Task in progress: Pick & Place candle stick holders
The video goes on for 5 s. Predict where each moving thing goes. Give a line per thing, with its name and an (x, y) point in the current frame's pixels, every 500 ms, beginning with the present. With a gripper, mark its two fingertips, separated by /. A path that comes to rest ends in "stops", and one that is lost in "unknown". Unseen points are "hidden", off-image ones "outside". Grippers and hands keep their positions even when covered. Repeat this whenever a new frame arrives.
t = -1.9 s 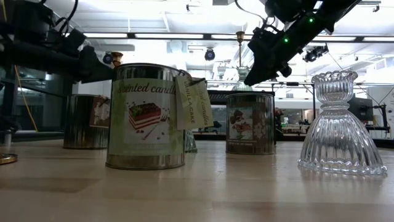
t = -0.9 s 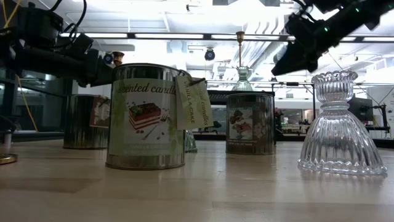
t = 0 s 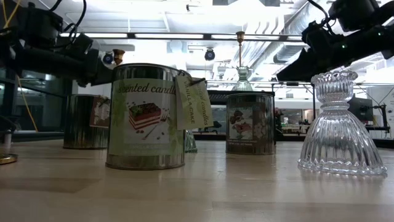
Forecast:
brass candlestick holder: (116, 99) (116, 99) (126, 73) (152, 66) (179, 59) (198, 55) (206, 57) (215, 58) (219, 60) stops
robot's left gripper: (122, 79)/(124, 78) (122, 81)/(123, 81) (133, 55)/(133, 55) (150, 42)/(150, 42) (188, 39)/(188, 39) (206, 44)/(206, 44) (217, 49)/(217, 49) (219, 49)/(219, 49) (219, 50)/(220, 50) stops

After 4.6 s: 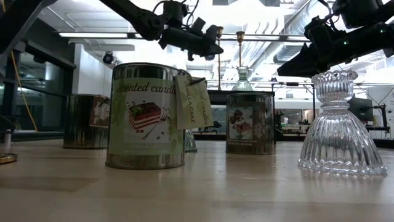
robot's left gripper: (220, 51)/(221, 50) (219, 53)/(219, 53) (220, 55)/(221, 55) (220, 58)/(222, 57) (218, 60)/(223, 57) (212, 55)/(218, 52) (196, 51)/(199, 47) (147, 29)/(142, 18) (63, 34)/(47, 14) (30, 45)/outside outside

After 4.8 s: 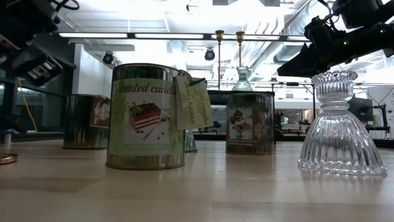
brass candlestick holder: (0, 89) (0, 89) (0, 89) (0, 89) (0, 84) (52, 73) (105, 31) (138, 21) (152, 29) (167, 35) (177, 42)
robot's left gripper: outside outside outside outside outside (66, 36)/(64, 35) outside outside (151, 7)/(151, 7) (168, 19)/(168, 18) (184, 37)/(184, 37)

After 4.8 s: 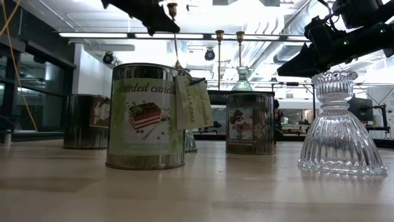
brass candlestick holder: (175, 39) (179, 47) (184, 55) (187, 62) (191, 65) (195, 68) (198, 71) stops
robot's left gripper: (179, 32)/(179, 32) (190, 44)/(190, 44) (188, 51)/(188, 51) (190, 50)/(190, 50) (198, 59)/(198, 59) (198, 62)/(198, 62) (200, 65)/(200, 65) (200, 67)/(200, 67) stops

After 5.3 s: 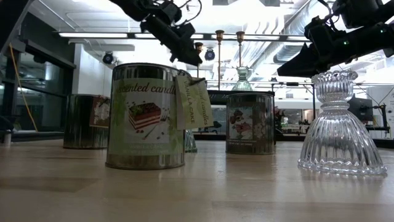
robot's left gripper: (197, 64)/(200, 61) (181, 54)/(184, 49) (161, 53)/(162, 45) (150, 46)/(150, 36) (142, 43)/(140, 32) (144, 41)/(142, 30) stops
robot's right gripper: (277, 71)/(277, 73) (277, 71)/(277, 73) (277, 71)/(277, 73) (276, 69)/(277, 72) (281, 60)/(280, 65) (308, 57)/(303, 63) (375, 86)/(362, 92) (385, 96)/(360, 111) outside/(348, 118) (360, 106)/(314, 115) (354, 90)/(310, 101)

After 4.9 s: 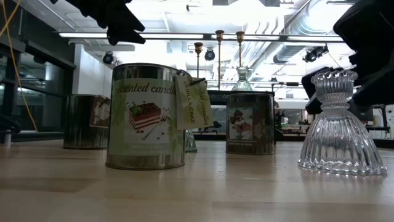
clear ribbed glass candlestick holder: (340, 125) (344, 124) (341, 115) (308, 61) (252, 20) (224, 28) (218, 51) (216, 67) (217, 71) (219, 75) (220, 78)
robot's right gripper: (354, 100)/(309, 109) (350, 90)/(314, 98) (341, 92)/(315, 98) (311, 29)/(296, 41) outside (207, 16)/(213, 21) (205, 49)/(213, 51) (212, 66)/(219, 67) (214, 70)/(221, 71) (216, 72)/(223, 74) (215, 73)/(223, 75)

